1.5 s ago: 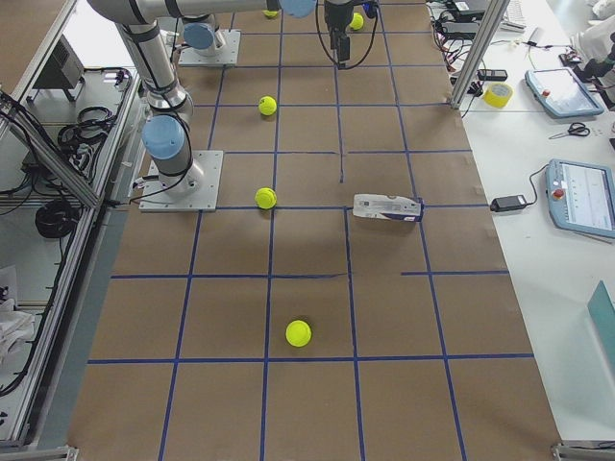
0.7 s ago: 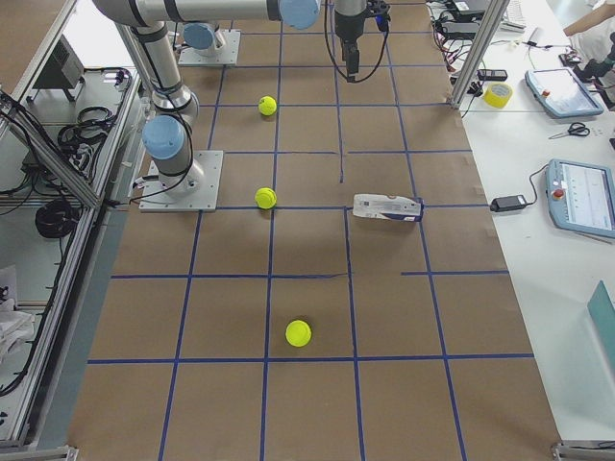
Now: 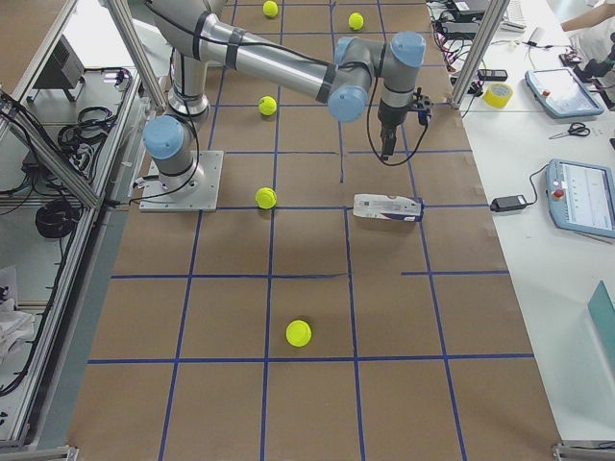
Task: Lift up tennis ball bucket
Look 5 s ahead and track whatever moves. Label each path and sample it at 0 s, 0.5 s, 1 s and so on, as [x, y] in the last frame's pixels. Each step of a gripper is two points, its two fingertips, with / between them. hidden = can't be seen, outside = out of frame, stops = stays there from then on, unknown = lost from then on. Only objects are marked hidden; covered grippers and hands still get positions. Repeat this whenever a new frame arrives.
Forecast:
white tennis ball can: [387, 207] [387, 207] [387, 207] [387, 207] [387, 200] [385, 180] [384, 161] [376, 136] [360, 106] [352, 100] [344, 94]
left gripper: [385, 159]/[384, 145] [389, 181]/[387, 166] [392, 203]/[391, 187] [393, 215]/[392, 198] [392, 210]/[390, 192] [393, 190]/[389, 173] [393, 171]/[387, 154] [388, 142]/[377, 128] [373, 102]/[352, 96] [364, 95]/[343, 91] [356, 88]/[333, 86]

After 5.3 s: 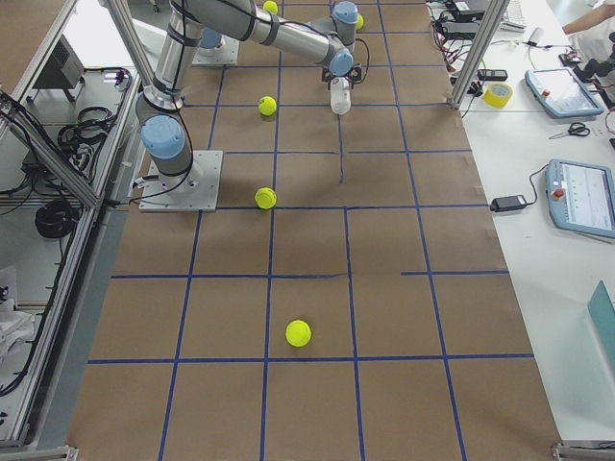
white tennis ball can: [339, 90] [339, 90] [339, 90] [338, 89] [338, 89] [338, 89] [338, 89] [338, 89] [338, 89] [350, 76] [363, 61]
left gripper: [351, 84]/[328, 84] [355, 75]/[333, 73] [359, 67]/[339, 62] [359, 61]/[341, 54] [343, 62]/[333, 53] [327, 63]/[325, 52] [325, 65]/[325, 53] [329, 67]/[328, 55] stops
right gripper: outside outside outside outside outside outside outside outside [339, 63]/[339, 53] [351, 52]/[351, 42] [364, 41]/[364, 31]

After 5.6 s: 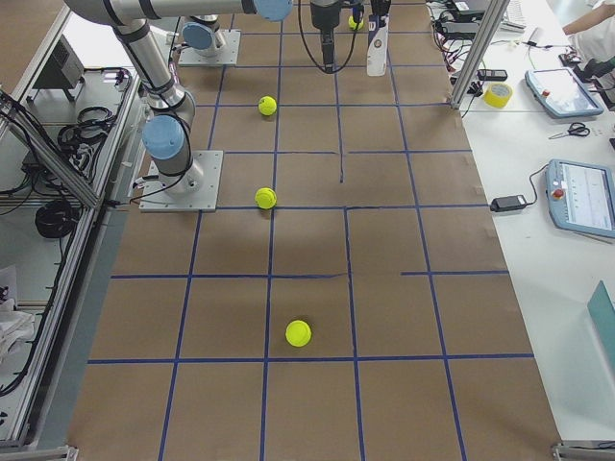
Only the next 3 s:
white tennis ball can: [378, 45] [374, 48] [370, 51] stops
right gripper: [379, 28]/[379, 19] [375, 34]/[376, 24] [372, 39]/[372, 29] [369, 37]/[370, 27] [368, 26]/[368, 16] [367, 18]/[367, 9] outside

